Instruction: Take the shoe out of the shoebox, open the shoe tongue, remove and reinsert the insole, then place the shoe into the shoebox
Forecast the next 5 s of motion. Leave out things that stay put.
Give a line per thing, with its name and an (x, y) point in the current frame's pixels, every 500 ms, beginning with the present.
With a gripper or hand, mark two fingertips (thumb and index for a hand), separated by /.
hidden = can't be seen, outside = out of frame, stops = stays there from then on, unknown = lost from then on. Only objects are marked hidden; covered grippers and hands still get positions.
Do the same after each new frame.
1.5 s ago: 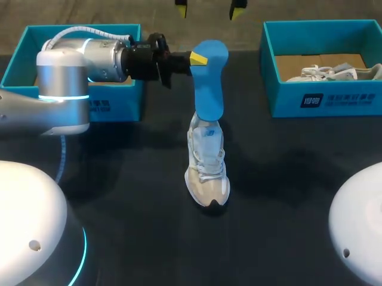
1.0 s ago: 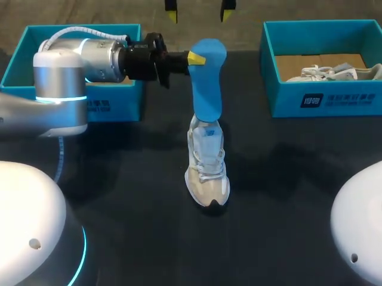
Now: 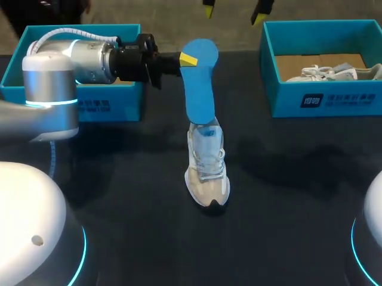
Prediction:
blue and black insole: (199, 80) (196, 75) (193, 71) (191, 66) (190, 59) (189, 51) (188, 45) (186, 42) (185, 43) (187, 44) (189, 52)
human hand: (85, 10)/(88, 14) (142, 27)/(146, 31) (199, 43)/(205, 48) outside outside (371, 5)/(377, 9) (354, 7)/(359, 8) (311, 4)/(316, 6) (298, 2)/(303, 5) (294, 2)/(299, 5) (291, 3)/(296, 7)
robot's left gripper: (197, 64)/(196, 62) (195, 63)/(195, 61) (190, 57)/(190, 55) (188, 53)/(187, 51) (187, 47)/(186, 45) (187, 43)/(187, 43) (186, 41)/(185, 41) (184, 42)/(184, 43) (185, 47)/(185, 49) (186, 44)/(186, 46) (187, 51)/(187, 52)
robot's right gripper: (210, 18)/(250, 24) (227, 25)/(264, 36) (240, 31)/(272, 47) (246, 41)/(270, 62) (255, 50)/(268, 74) (261, 53)/(265, 80) (261, 54)/(265, 81) (261, 53)/(264, 80) (260, 53)/(263, 80) (259, 51)/(260, 78) (254, 52)/(256, 79)

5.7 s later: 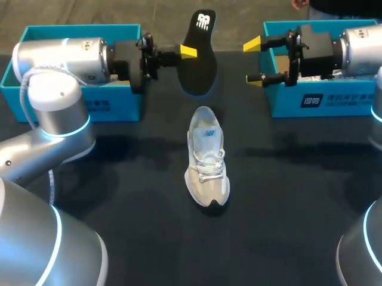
blue and black insole: (198, 54) (208, 56) (219, 56) (220, 56) (220, 56) (221, 54) (221, 53) (219, 49) (214, 42) stops
robot's left gripper: (196, 54)/(196, 56) (206, 56)/(206, 57) (217, 56)/(217, 57) (219, 56)/(219, 57) (218, 55)/(218, 57) (217, 56)/(217, 60) (204, 53)/(205, 75) (179, 62)/(177, 85) (174, 69)/(166, 89) (173, 67)/(166, 88) (174, 65)/(163, 93)
robot's right gripper: (244, 50)/(247, 77) (228, 52)/(232, 79) (221, 53)/(224, 77) (218, 60)/(220, 72) (219, 63)/(220, 68) (219, 66)/(219, 67) (221, 66)/(221, 67) (219, 62)/(220, 62) (214, 55)/(214, 56) (213, 54)/(213, 55) (217, 52)/(217, 53)

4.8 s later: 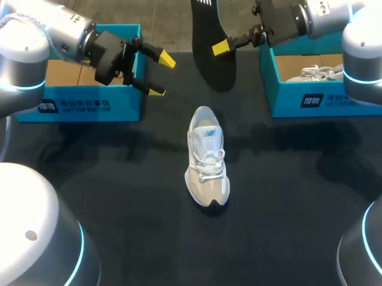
blue and black insole: (213, 39) (211, 43) (209, 48) (207, 54) (204, 61) (205, 68) (206, 75) (204, 79) (202, 83) (201, 85) (201, 87)
human hand: outside outside outside outside outside (238, 11)/(242, 21) (214, 15)/(223, 32) outside (247, 8)/(253, 18) (240, 13)/(245, 25) (233, 19)/(238, 32)
robot's left gripper: (173, 66)/(165, 91) (176, 68)/(163, 100) (176, 68)/(162, 100) (171, 74)/(156, 106) (166, 78)/(151, 107) (176, 83)/(161, 111) (177, 87)/(165, 116) (173, 88)/(163, 117) (173, 90)/(164, 118) (177, 91)/(168, 120) (175, 93)/(166, 122)
robot's right gripper: (214, 52)/(214, 52) (220, 58)/(219, 58) (213, 64)/(213, 64) (208, 72)/(208, 71) (204, 80)/(203, 80) (206, 86)/(206, 86) (207, 92)/(207, 92) (204, 96)/(204, 96) (202, 99)/(202, 99) (201, 103)/(201, 103) (200, 109)/(200, 109)

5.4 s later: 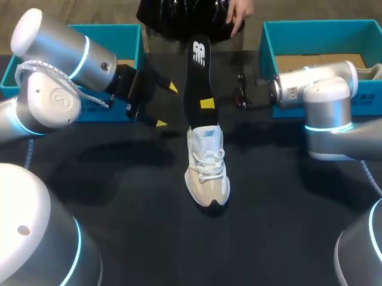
blue and black insole: (201, 89) (200, 94) (201, 100) (202, 106) (202, 110) (202, 111) (203, 110) (204, 111) (205, 115) (206, 119) (205, 120)
human hand: (227, 23)/(232, 37) (224, 23)/(228, 38) (220, 23)/(223, 38) (216, 23)/(218, 38) (215, 24)/(217, 39) stops
robot's right gripper: (201, 104)/(201, 104) (201, 108)/(201, 108) (202, 116)/(202, 116) (203, 122)/(203, 122) (204, 127)/(204, 127) (203, 129)/(203, 129) (202, 125)/(202, 124) (202, 122)/(202, 122) (205, 126)/(205, 126) (204, 132)/(204, 132) (204, 128)/(204, 127)

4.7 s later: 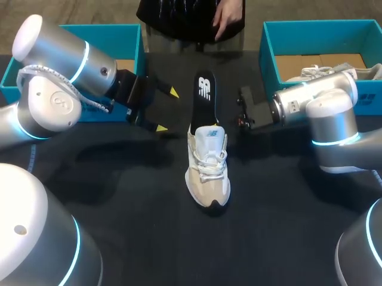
blue and black insole: (205, 120) (205, 120) (205, 120) (205, 125) (204, 128) (204, 127) (204, 130) (205, 135) (205, 138) (205, 142) (207, 145)
robot's right gripper: (204, 133)/(204, 133) (203, 126)/(203, 125) (200, 125)/(200, 125) (199, 131)/(199, 131) (198, 135)/(198, 135) (201, 126)/(201, 125) (202, 129)/(202, 129) (201, 138)/(201, 139) (200, 129)/(200, 129) (201, 134)/(201, 134) (201, 138)/(201, 139)

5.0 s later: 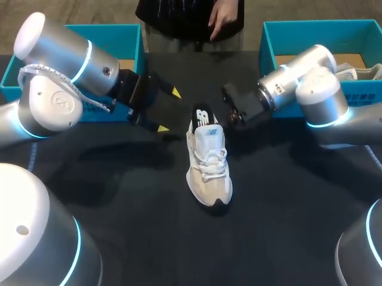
blue and black insole: (207, 145) (206, 146) (206, 148) (207, 152) (207, 154) stops
robot's left gripper: (177, 99)/(167, 127) (176, 100)/(166, 128) (175, 101)/(166, 129) (176, 101)/(166, 130) (176, 101)/(166, 129) (176, 101)/(166, 130) (176, 101)/(166, 130) (175, 101)/(165, 130) (175, 101)/(165, 130) (173, 95)/(162, 124) (154, 80)/(141, 109)
robot's right gripper: (201, 138)/(201, 139) (201, 131)/(201, 131) (201, 134)/(201, 134) (200, 136)/(200, 137) (201, 128)/(201, 128) (199, 134)/(199, 134) (198, 129)/(198, 129) (197, 118)/(197, 117) (199, 103)/(199, 102) (204, 94)/(204, 94) (207, 94)/(207, 94)

